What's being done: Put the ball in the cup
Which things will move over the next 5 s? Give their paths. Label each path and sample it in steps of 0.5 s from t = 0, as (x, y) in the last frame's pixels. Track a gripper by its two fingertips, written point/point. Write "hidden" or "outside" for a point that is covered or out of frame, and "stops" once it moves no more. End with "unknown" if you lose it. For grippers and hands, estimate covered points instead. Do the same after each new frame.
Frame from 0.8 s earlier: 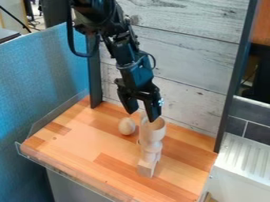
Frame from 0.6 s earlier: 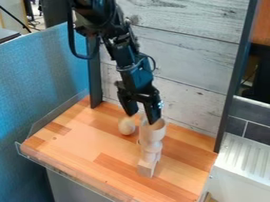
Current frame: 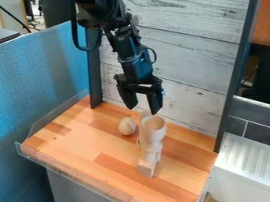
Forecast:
wooden ball: (127, 126) (127, 126) (127, 126) (127, 126) (127, 126) (127, 126) (126, 128) (135, 95) (145, 83) (155, 90) (161, 105)
black robot gripper: (132, 108)/(155, 113) (114, 99)/(141, 102) (103, 104)/(132, 102) (104, 114)/(130, 112) (110, 122)/(134, 120) (114, 128)/(137, 126) (115, 129)/(135, 129) (123, 99)/(144, 97) (131, 86)/(154, 84) (140, 92)/(164, 92) (145, 105)/(170, 108)

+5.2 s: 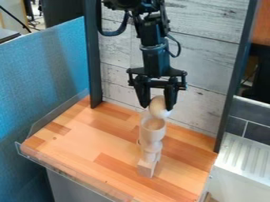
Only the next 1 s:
wooden ball: (160, 107) (154, 111) (149, 115)
black robot gripper: (145, 107)/(169, 110) (139, 111)/(163, 114) (134, 115)/(158, 118)

